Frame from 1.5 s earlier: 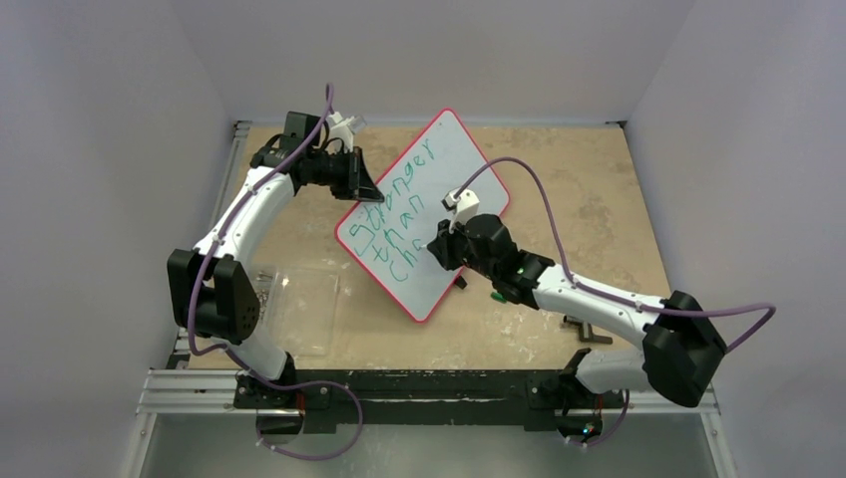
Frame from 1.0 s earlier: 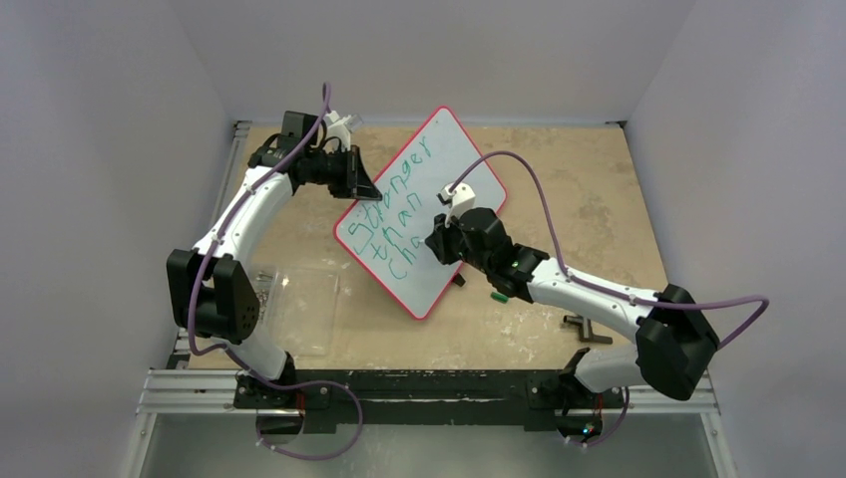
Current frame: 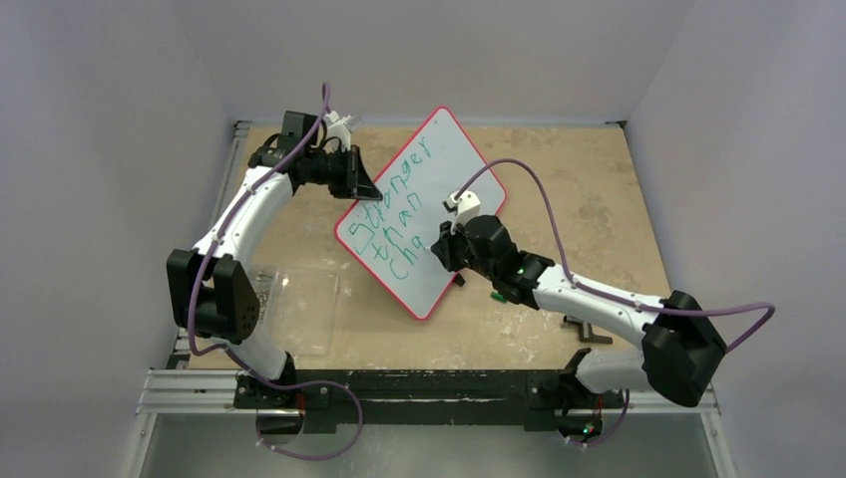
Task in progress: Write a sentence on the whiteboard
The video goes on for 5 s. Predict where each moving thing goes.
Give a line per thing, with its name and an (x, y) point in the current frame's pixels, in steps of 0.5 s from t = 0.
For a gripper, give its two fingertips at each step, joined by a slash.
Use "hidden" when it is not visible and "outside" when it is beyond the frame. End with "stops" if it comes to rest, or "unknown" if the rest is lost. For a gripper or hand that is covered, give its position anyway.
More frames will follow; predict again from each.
white marker with green tip: (440, 250) (441, 234) (441, 219) (434, 218) (439, 230) (442, 227) (440, 206) (440, 205) (445, 217) (450, 217) (455, 212)
robot's right gripper: (434, 247)/(435, 247) (440, 224)/(441, 223) (437, 215)/(438, 214) (428, 216)/(429, 216) (433, 227)/(434, 226) (440, 231)/(441, 231) (434, 196)/(435, 196) (438, 205)/(439, 205) (438, 214)/(439, 214) (447, 232)/(448, 232) (450, 212)/(451, 212)

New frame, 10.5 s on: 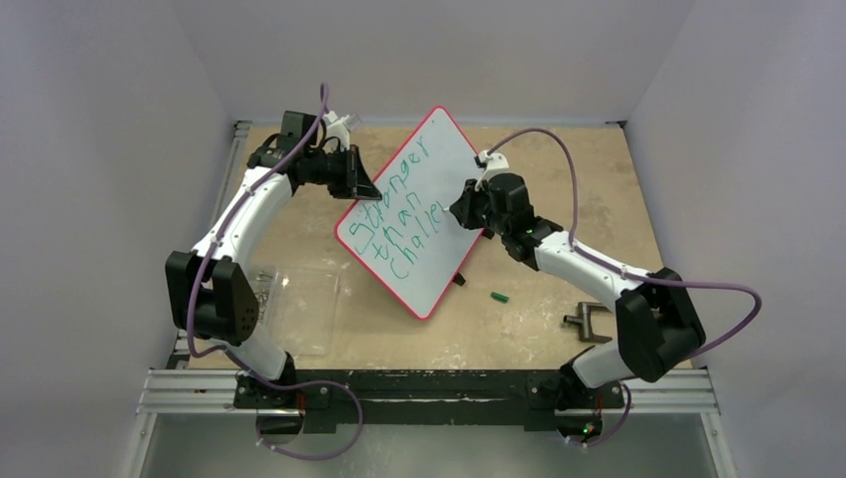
white marker with green tip: (459, 209) (455, 196) (458, 194) (462, 198) (466, 197) (467, 189) (464, 183) stops
robot's right gripper: (453, 208)/(454, 208) (448, 194)/(448, 194) (452, 192)/(453, 192) (457, 202)/(458, 201) (459, 201)/(460, 201) (468, 181)/(469, 180) (461, 179)/(462, 179) (456, 180)/(457, 180) (459, 190)/(460, 190) (457, 178)/(458, 178) (458, 180)/(459, 180)

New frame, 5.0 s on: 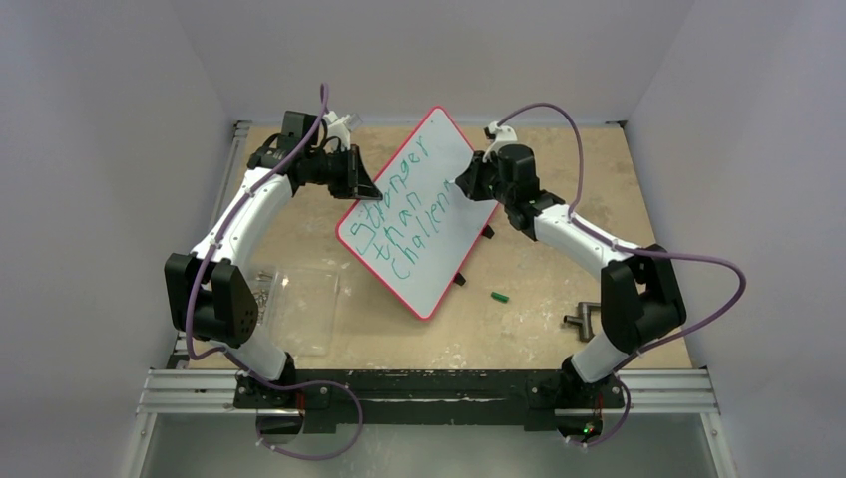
white marker with green tip: (463, 181) (472, 201) (468, 202) (469, 188) (472, 183) (472, 180) (472, 177) (471, 173) (469, 169) (472, 180) (476, 171)
robot's right gripper: (458, 181)/(459, 181) (466, 201)/(467, 201) (463, 203)/(464, 203) (466, 187)/(467, 187) (468, 182)/(469, 182) (466, 182)/(467, 182) (468, 176)/(469, 176) (467, 170)/(468, 170) (465, 168)/(466, 168) (468, 180)/(469, 180) (472, 170)/(473, 170)

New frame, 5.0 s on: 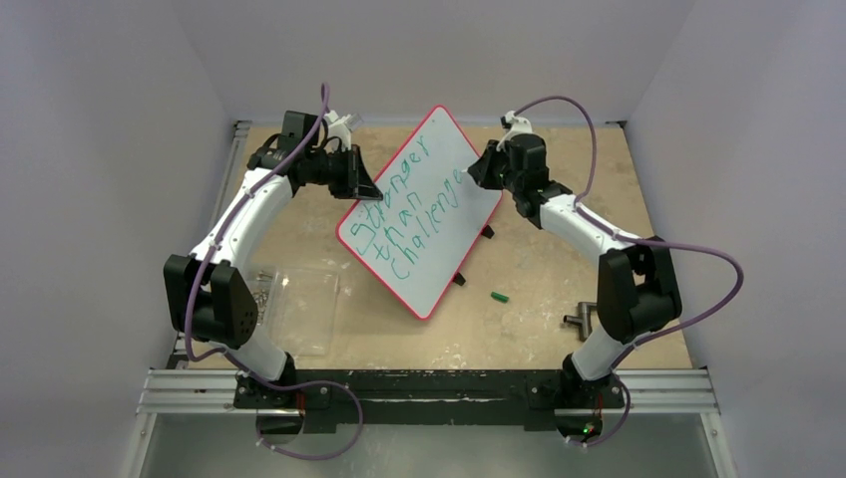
white marker with green tip: (476, 170) (484, 163) (489, 156) (482, 156) (478, 158) (475, 163) (477, 168) (481, 170) (483, 173) (483, 179) (490, 169)
robot's right gripper: (472, 170)/(473, 170) (479, 162)/(480, 162) (486, 155)/(486, 155) (479, 156)/(480, 156) (474, 157)/(475, 157) (470, 163)/(471, 163) (472, 169)/(472, 169) (478, 170)/(479, 170) (481, 176)/(482, 176) (480, 180)/(481, 180) (486, 171)/(487, 171)

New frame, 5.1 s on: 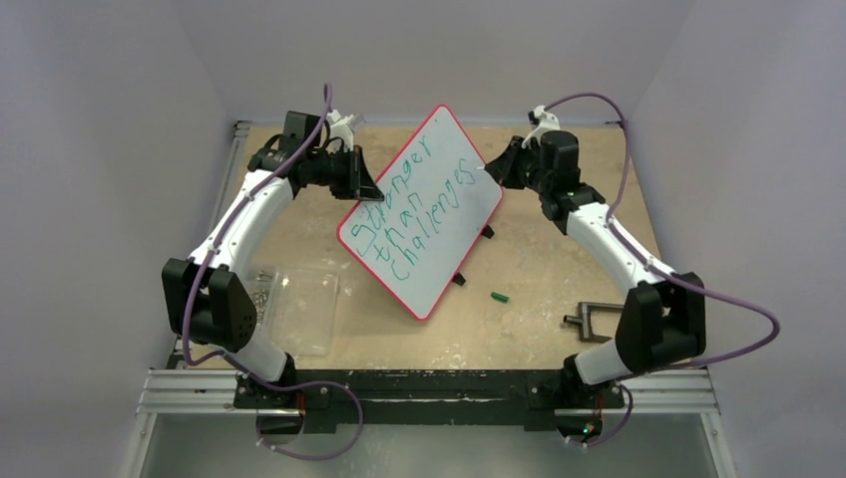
white marker with green tip: (492, 168) (502, 182) (506, 189) (506, 190) (505, 192) (505, 193) (520, 166) (543, 135) (561, 122) (567, 114) (564, 115)
robot's left gripper: (382, 196)/(382, 196) (382, 197)/(382, 197) (382, 201)/(382, 201) (374, 215)/(377, 214) (367, 218)/(376, 218) (354, 210)/(369, 212) (389, 221)/(403, 233) (457, 261)/(464, 274) (496, 287)/(499, 298) (506, 291)/(508, 299) (506, 299)/(507, 302)
robot's right gripper: (489, 167)/(490, 167) (499, 180)/(500, 180) (502, 188)/(503, 188) (502, 190)/(503, 190) (501, 192)/(502, 192) (500, 192)/(501, 192) (515, 166)/(516, 166) (540, 128)/(541, 128) (561, 111)/(562, 111) stops

